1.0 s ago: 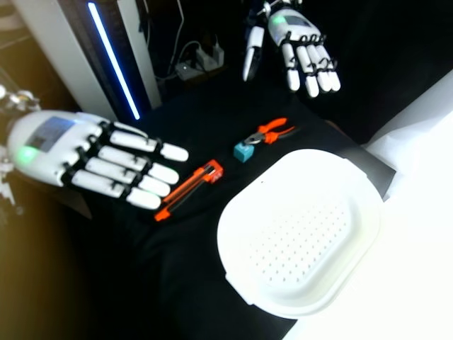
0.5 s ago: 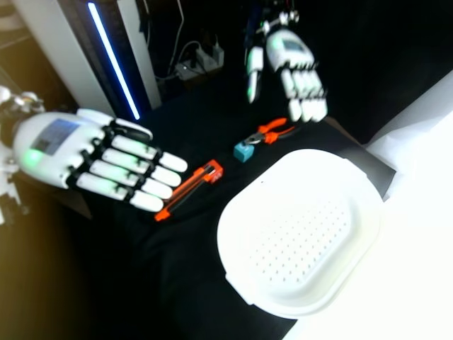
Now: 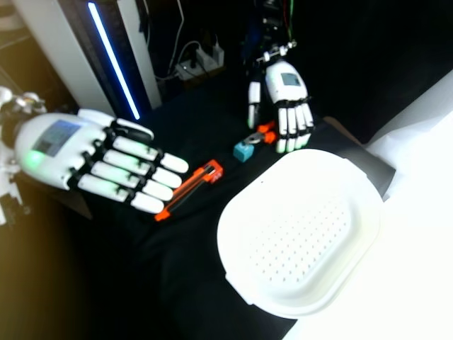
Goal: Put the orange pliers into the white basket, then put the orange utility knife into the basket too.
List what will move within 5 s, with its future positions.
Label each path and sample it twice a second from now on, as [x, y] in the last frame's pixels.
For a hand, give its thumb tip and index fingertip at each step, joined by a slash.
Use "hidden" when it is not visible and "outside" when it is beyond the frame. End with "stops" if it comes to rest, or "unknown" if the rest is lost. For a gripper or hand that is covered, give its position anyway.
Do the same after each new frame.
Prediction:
orange pliers: [269, 133] [268, 110] [306, 129] [303, 175] [289, 206] stops
orange utility knife: [189, 190] [189, 190] [189, 190] [189, 190] [189, 190] [188, 190] [190, 187] [207, 167] [229, 164] [257, 187] [279, 205]
left robot hand: [151, 137]/[186, 167] [150, 138]/[184, 169] [154, 139]/[189, 169] [152, 145]/[190, 170] [155, 150]/[193, 172] [170, 157]/[210, 177] [178, 166]/[211, 183] [211, 146]/[252, 165] [238, 140]/[286, 159] [257, 154]/[311, 173] [273, 164]/[331, 184]
right robot hand: [251, 126]/[280, 151] [255, 118]/[278, 124] [292, 147]/[328, 154] [289, 177]/[318, 196] [275, 169]/[324, 208] [283, 111]/[328, 128] [293, 80]/[303, 80] [287, 79]/[308, 89] [283, 79]/[311, 95] stops

